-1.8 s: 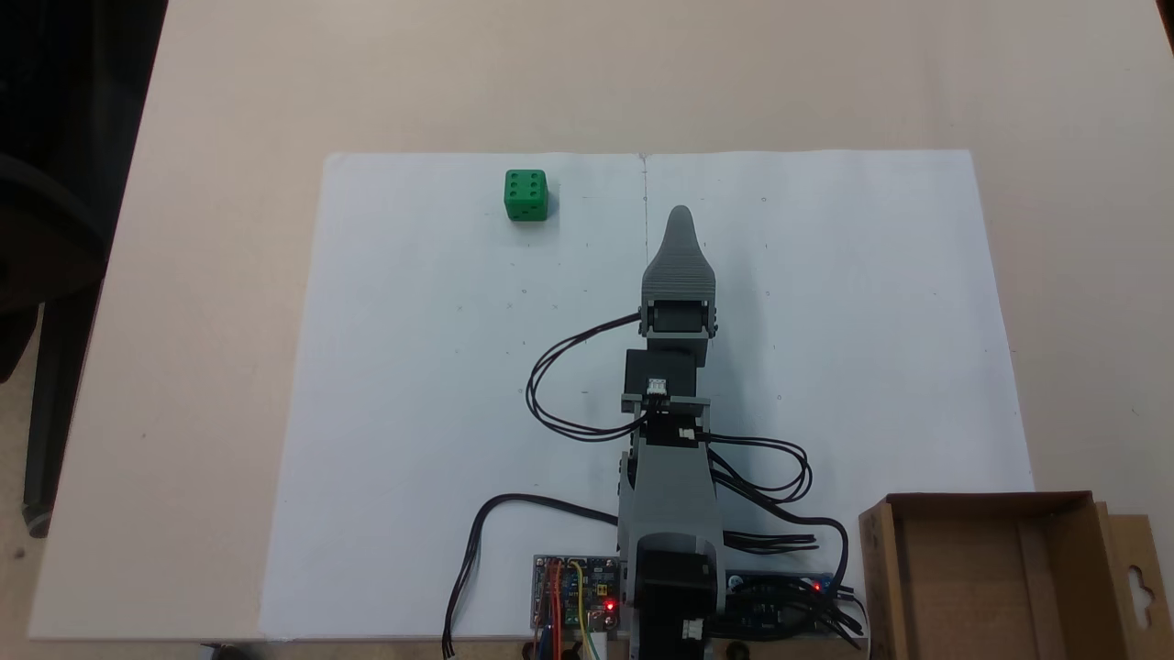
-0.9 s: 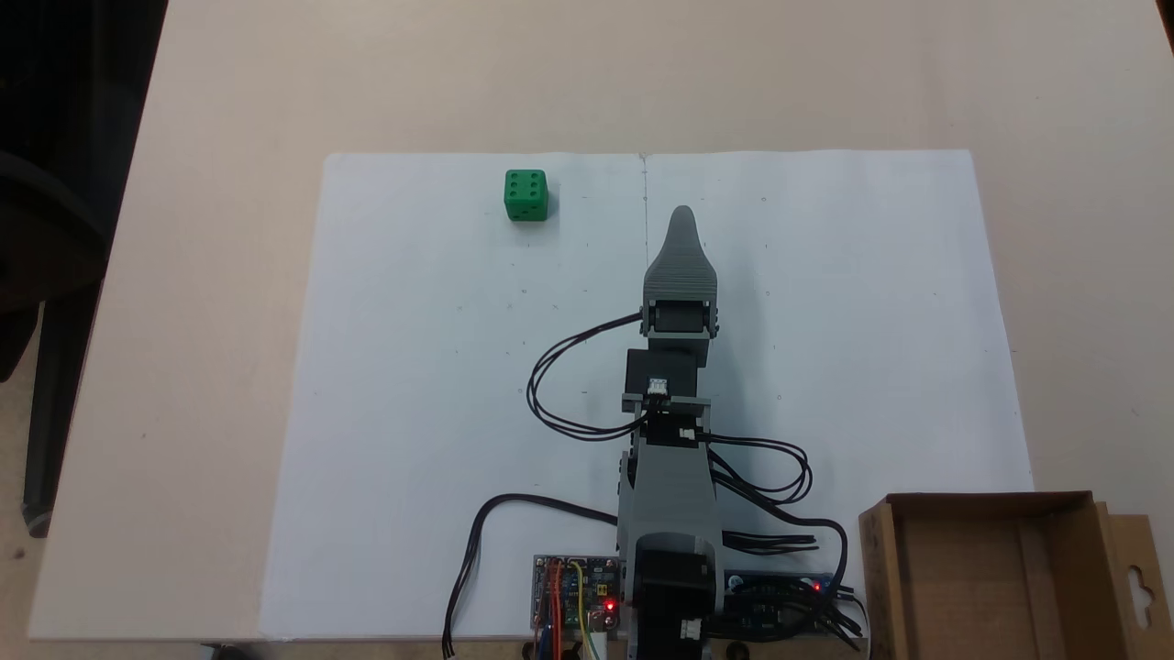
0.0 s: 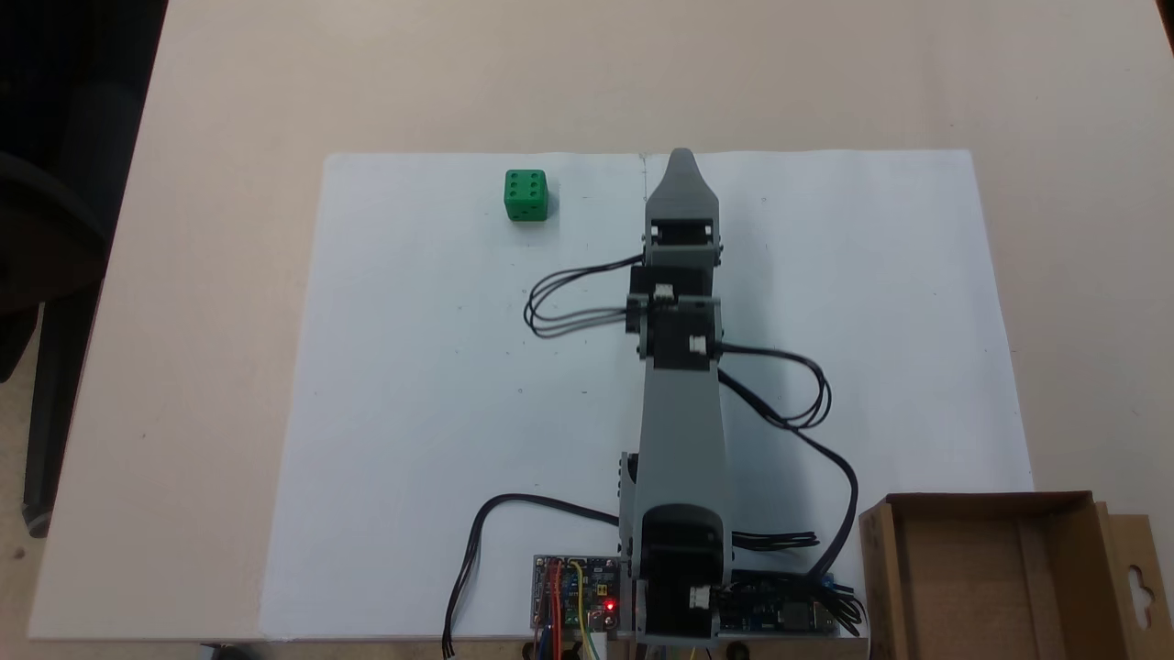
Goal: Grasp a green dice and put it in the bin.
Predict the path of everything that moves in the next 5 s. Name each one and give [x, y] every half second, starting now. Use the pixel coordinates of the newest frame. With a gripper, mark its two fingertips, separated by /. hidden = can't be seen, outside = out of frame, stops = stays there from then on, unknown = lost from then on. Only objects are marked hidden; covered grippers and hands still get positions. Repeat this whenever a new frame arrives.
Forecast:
gripper: [678, 143]/[674, 193] [676, 75]/[672, 140] [630, 157]/[627, 214] [614, 151]/[603, 204] [582, 148]/[575, 200] [564, 136]/[556, 187] [542, 143]/[537, 194] [529, 152]/[526, 201] [528, 156]/[525, 205] [528, 162]/[525, 207] [525, 170]/[523, 212]

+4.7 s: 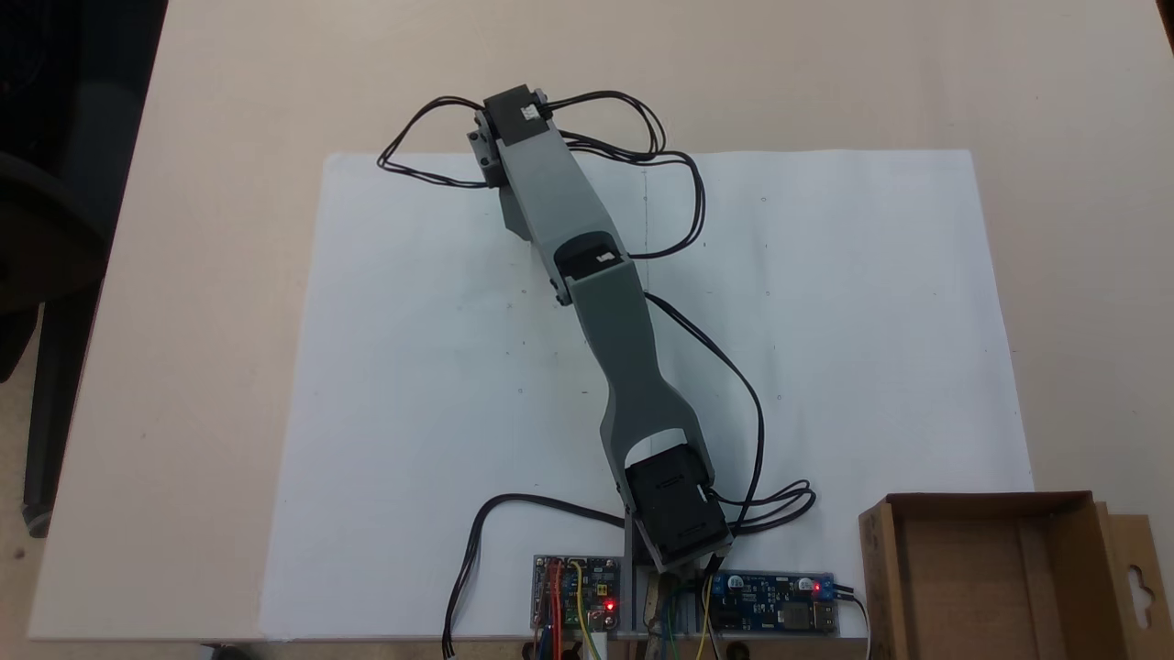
gripper: [528, 164]/[525, 208] [524, 179]/[523, 213] [520, 188]/[519, 214] [535, 182]/[532, 208] [738, 113]/[719, 139] [992, 205]/[955, 223] [1128, 405]/[1081, 410] [1117, 530]/[1069, 529] [1043, 563]/[1000, 563] [1067, 571]/[1022, 571] [1118, 579]/[1027, 578]

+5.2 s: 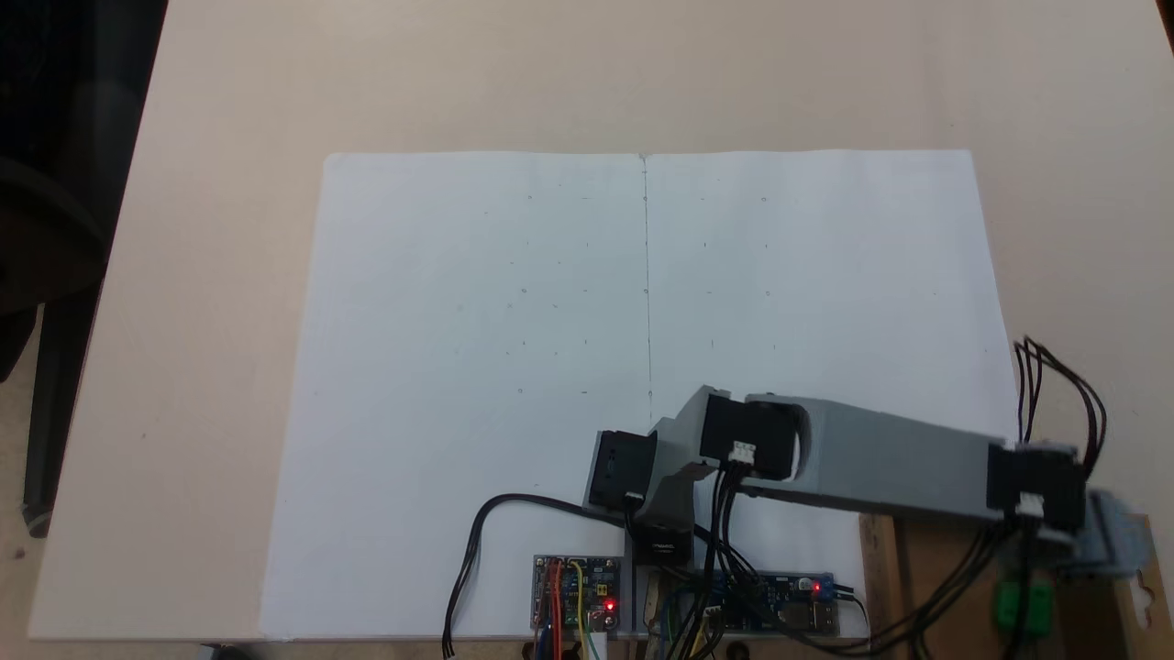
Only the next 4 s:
gripper: [1166, 558]/[1073, 564] outside/[1110, 238] [748, 71]/[735, 136] [673, 224]/[670, 278] [666, 237]/[664, 282] [664, 215]/[662, 247] [667, 212]/[665, 239] [675, 212]/[673, 239] [680, 212]/[677, 240]

